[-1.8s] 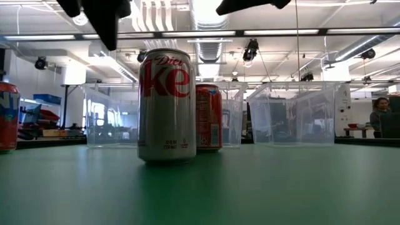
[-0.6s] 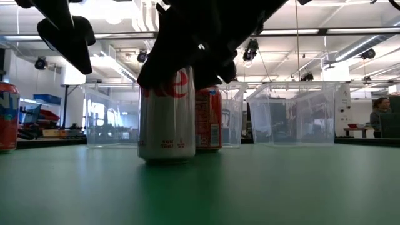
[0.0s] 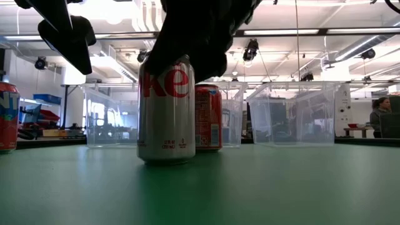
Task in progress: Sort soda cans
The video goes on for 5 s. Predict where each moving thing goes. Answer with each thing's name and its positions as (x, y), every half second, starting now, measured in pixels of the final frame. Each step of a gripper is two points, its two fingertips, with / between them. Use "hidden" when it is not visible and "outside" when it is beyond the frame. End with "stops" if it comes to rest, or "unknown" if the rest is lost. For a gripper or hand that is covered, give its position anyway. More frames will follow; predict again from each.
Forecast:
silver Diet Coke can: (167, 107) (168, 108) (166, 17) (187, 13) (206, 75) hidden hidden hidden hidden hidden hidden
left gripper: (88, 74)/(67, 32) (94, 77)/(77, 39) (102, 46)/(88, 0) (111, 14)/(100, 0) (110, 13)/(99, 0) (111, 11)/(100, 0) (112, 9)/(102, 0) (112, 9)/(102, 0) (112, 9)/(102, 0) (112, 8)/(102, 0) (111, 6)/(100, 0)
right gripper: (146, 71)/(166, 86) (151, 77)/(165, 86) (154, 0)/(169, 1) (178, 0)/(188, 0) (195, 63)/(208, 66) (196, 83)/(209, 86) (195, 100)/(210, 103) (191, 102)/(210, 106) (189, 82)/(206, 86) (176, 23)/(183, 43) (163, 16)/(175, 37)

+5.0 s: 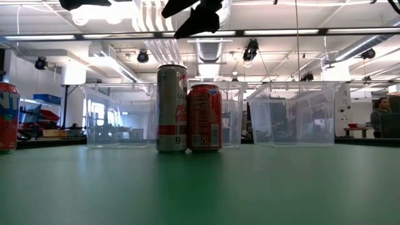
tall white Celsius can: (172, 109) (172, 109) (172, 109) (172, 109) (172, 109) (171, 109) (163, 64) (187, 13) (259, 18) (279, 61) (279, 101)
right gripper: (163, 16)/(175, 37) (160, 36)/(173, 53) (156, 54)/(170, 67) (157, 68)/(170, 79) (160, 77)/(171, 85) (158, 78)/(170, 85) (155, 39)/(167, 43) (152, 0)/(164, 0) (261, 2)/(277, 5) (267, 43)/(283, 45) (266, 83)/(283, 84)

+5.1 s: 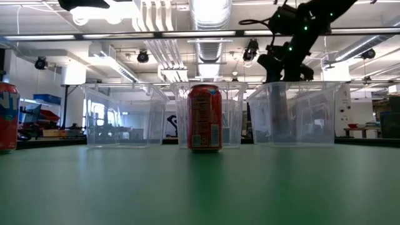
tall white Celsius can: (279, 108) (274, 113) (270, 118) stops
left gripper: (109, 7)/(98, 0) (107, 8)/(96, 0) (106, 9)/(94, 0) (103, 0)/(93, 0) outside outside outside outside outside outside outside
right gripper: (265, 90)/(282, 92) (261, 91)/(279, 93) (256, 92)/(276, 94) (257, 42)/(269, 49) (244, 0)/(251, 13) outside outside outside outside outside outside

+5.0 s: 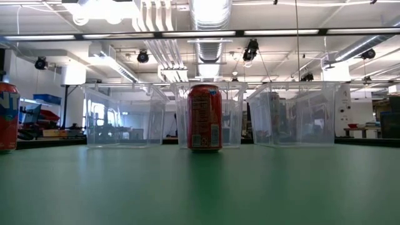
tall white Celsius can: hidden hidden hidden (266, 16) (280, 46) (300, 86) (292, 110) (288, 118) stops
right gripper: outside outside outside outside (291, 36)/(284, 38) (306, 76)/(299, 77) (296, 100)/(290, 101) (292, 105)/(286, 105) (295, 85)/(288, 84) (288, 41)/(277, 34) (286, 41)/(276, 33)

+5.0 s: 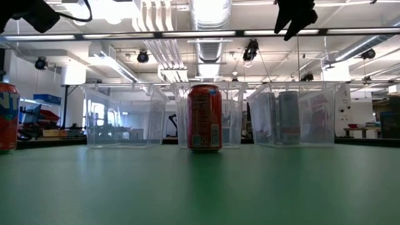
tall white Celsius can: hidden hidden hidden hidden (45, 41) (130, 54) (176, 79) (177, 86) (173, 89) (174, 93) (174, 93)
left gripper: outside outside outside outside outside (130, 32)/(139, 21) (158, 53)/(169, 43) (163, 58)/(173, 49) (158, 55)/(168, 33) (152, 47)/(164, 0) outside
right gripper: (286, 41)/(276, 33) (286, 41)/(276, 34) (286, 42)/(276, 34) (286, 42)/(276, 34) (280, 38)/(272, 29) outside outside outside outside (299, 0)/(296, 12) (207, 0)/(217, 27)

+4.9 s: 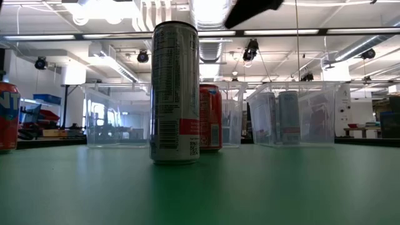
tall white Celsius can: (174, 93) (174, 93) (174, 94) (176, 94) (179, 94) (198, 42) (246, 31) (278, 72) (280, 108) (281, 116) (281, 116)
right gripper: (219, 0)/(226, 27) (159, 0)/(178, 29) (153, 27)/(181, 49) (154, 41)/(179, 56) (158, 43)/(178, 55) (185, 12)/(201, 16) (237, 12)/(252, 13) (267, 55)/(284, 57) (268, 91)/(285, 92) (267, 81)/(282, 83) (261, 34)/(274, 44)

